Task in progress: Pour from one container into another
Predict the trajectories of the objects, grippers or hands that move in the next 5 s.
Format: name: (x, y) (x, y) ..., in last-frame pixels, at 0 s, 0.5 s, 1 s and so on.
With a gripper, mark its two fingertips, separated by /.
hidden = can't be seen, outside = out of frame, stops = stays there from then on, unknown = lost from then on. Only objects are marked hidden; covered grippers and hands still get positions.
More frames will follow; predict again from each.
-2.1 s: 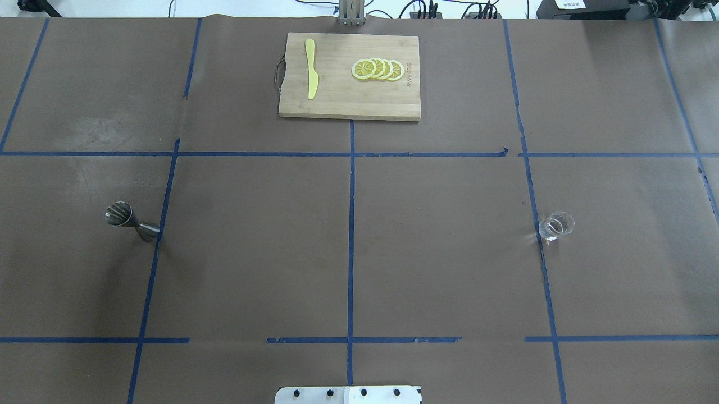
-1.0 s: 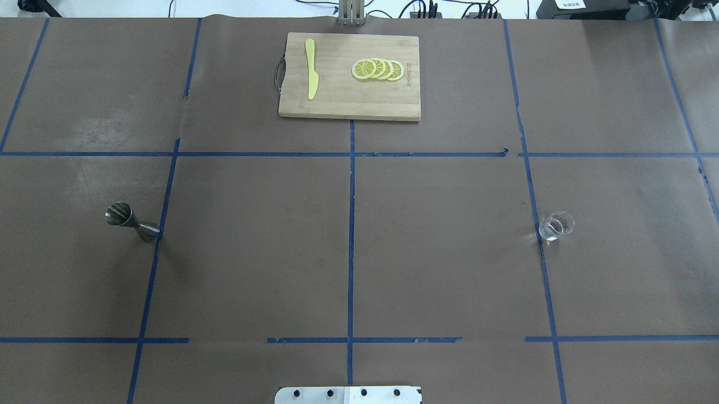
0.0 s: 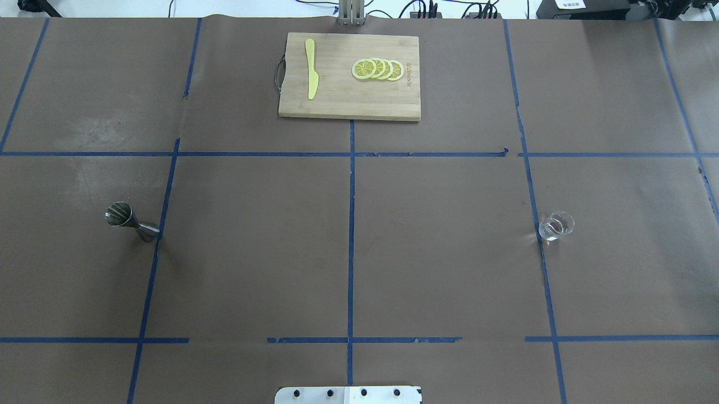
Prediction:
robot's left gripper: outside outside outside outside outside/(30, 76) (17, 128)/(71, 126) (53, 164)/(104, 165) (85, 192)/(133, 194) (103, 207)/(149, 210) (104, 209)/(149, 211) (107, 212)/(152, 216)

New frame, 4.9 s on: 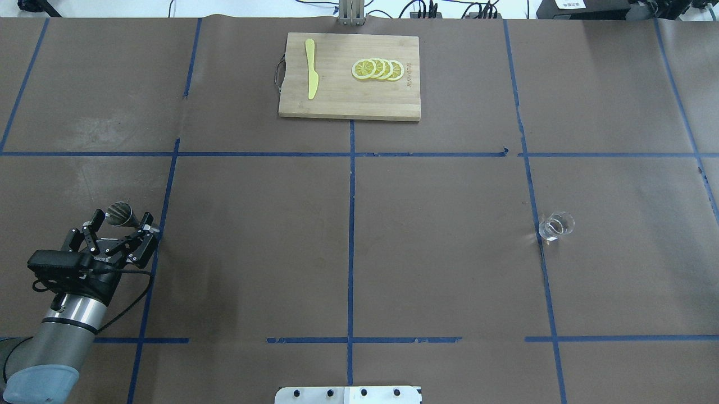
steel jigger: (133, 222) (133, 222) (133, 222) (133, 222) (133, 222) (133, 222) (133, 222) (130, 220) (132, 213) (156, 218) (212, 224)
robot's left gripper: (105, 211)/(150, 214) (117, 216)/(160, 219) (119, 216)/(159, 219) (125, 214)/(156, 217) (129, 214)/(153, 216) (131, 214)/(149, 215) (131, 215)/(150, 217) (133, 216)/(144, 217) (137, 211)/(147, 212) (155, 208)/(164, 211) (217, 225)/(224, 231)

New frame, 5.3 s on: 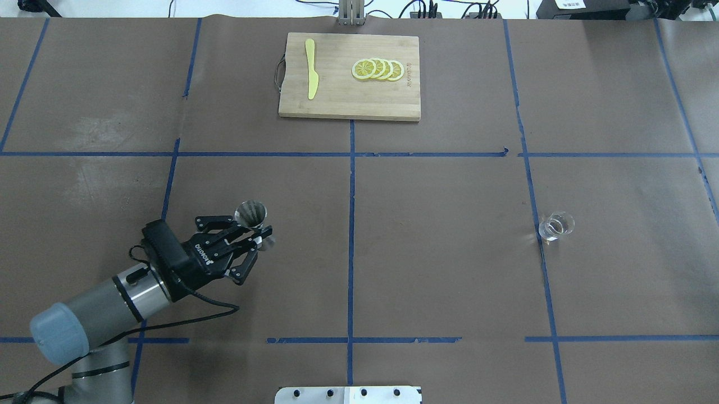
steel jigger: (255, 224) (319, 194) (370, 165) (380, 153) (379, 146) (371, 144) (368, 142) (361, 145) (354, 149) stops
robot's left gripper: (264, 220)/(270, 228) (328, 192)/(332, 203) (373, 163)/(376, 174) (385, 151)/(388, 162) (382, 147)/(385, 158) (374, 146)/(376, 157) (372, 146)/(375, 156) (365, 151)/(367, 162) stops
robot's right gripper: outside outside outside outside (675, 155)/outside (613, 186)/(660, 196) (576, 209)/(623, 214) (557, 221)/(604, 226) (552, 222)/(598, 225) (551, 226)/(594, 226) (543, 229)/(586, 229)

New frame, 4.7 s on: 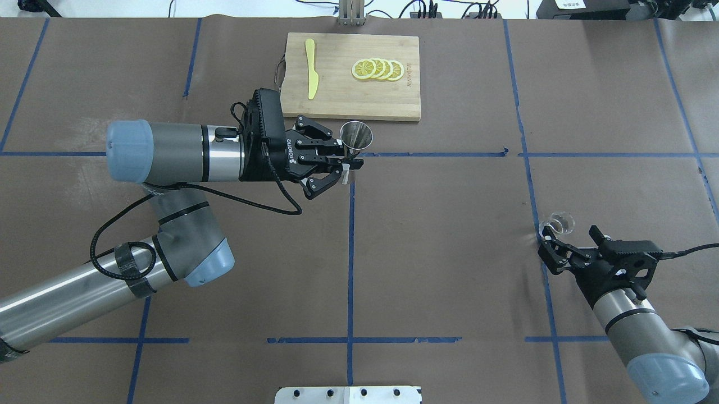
small clear glass cup: (556, 228) (556, 228) (556, 228) (556, 228) (557, 228) (559, 227) (559, 226) (560, 213) (562, 199) (550, 180) (512, 155)
robot's right gripper: (546, 228)/(589, 228) (539, 229)/(582, 229) (532, 230)/(573, 229) (533, 227)/(571, 227) (537, 223)/(575, 224) (539, 221)/(573, 222) (543, 219)/(566, 220) (543, 208)/(565, 209) (547, 189)/(570, 189) (533, 175)/(559, 172) (480, 158)/(506, 153)

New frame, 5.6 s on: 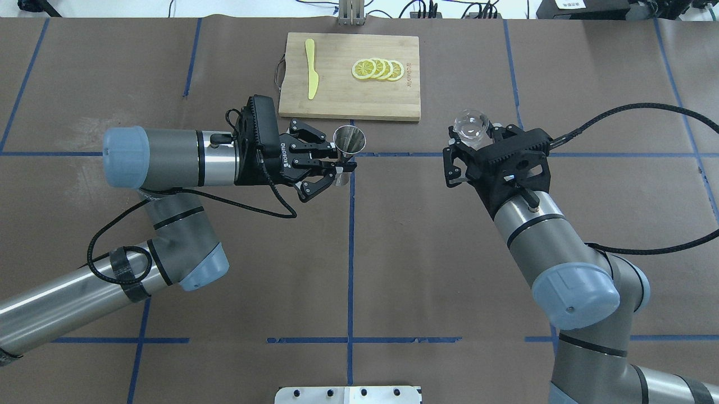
small clear glass cup: (471, 127) (442, 101) (436, 93) (420, 94) (407, 105) (402, 114) (394, 115) (391, 118) (387, 121) (383, 123) (377, 126)
robot's right gripper: (453, 127)/(480, 117) (425, 100)/(455, 89) (422, 93)/(452, 80) (407, 96)/(437, 80) (396, 109)/(425, 93) (393, 118)/(421, 101) (384, 119)/(411, 101) (379, 125)/(405, 106) (380, 127)/(405, 106) (376, 128)/(401, 107) (368, 129)/(391, 108)

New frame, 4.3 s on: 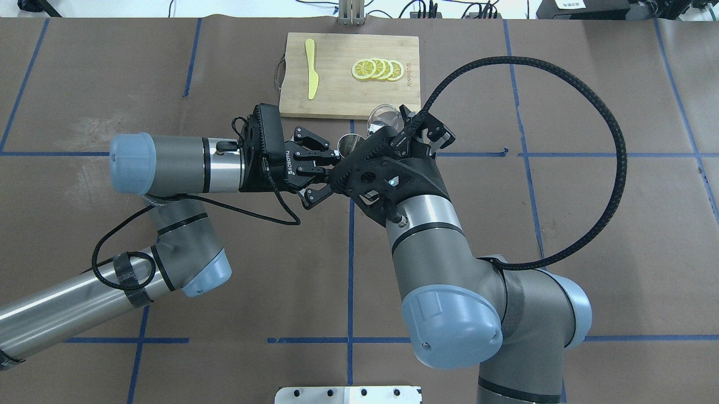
small clear glass cup: (385, 122) (379, 125) (373, 127) (374, 128) (373, 128) (372, 128) (372, 128) (372, 128) (370, 127) (363, 122) (362, 121)
robot's right gripper: (379, 127)/(404, 106) (371, 128)/(395, 107) (368, 131)/(391, 109) (371, 130)/(393, 108) (371, 130)/(392, 108) (370, 131)/(390, 109) (370, 130)/(390, 108) (370, 130)/(390, 108) (367, 129)/(388, 107) (361, 124)/(381, 101) (360, 122)/(380, 99)

